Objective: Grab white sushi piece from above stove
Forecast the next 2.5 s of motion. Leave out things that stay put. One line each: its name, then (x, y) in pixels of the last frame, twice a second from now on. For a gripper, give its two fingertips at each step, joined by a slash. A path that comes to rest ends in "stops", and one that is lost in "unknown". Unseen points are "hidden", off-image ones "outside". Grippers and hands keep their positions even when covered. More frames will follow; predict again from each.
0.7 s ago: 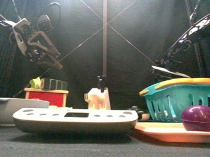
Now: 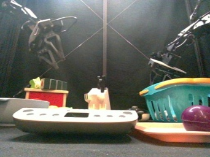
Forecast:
left gripper: (64, 60)/(57, 69) (75, 77)/(66, 85) (87, 94)/(75, 101) (95, 107)/(80, 113) (98, 114)/(81, 118) (100, 117)/(83, 121)
right gripper: (151, 91)/(157, 93) (149, 85)/(155, 87) (147, 79)/(153, 82) (146, 75)/(151, 78) stops

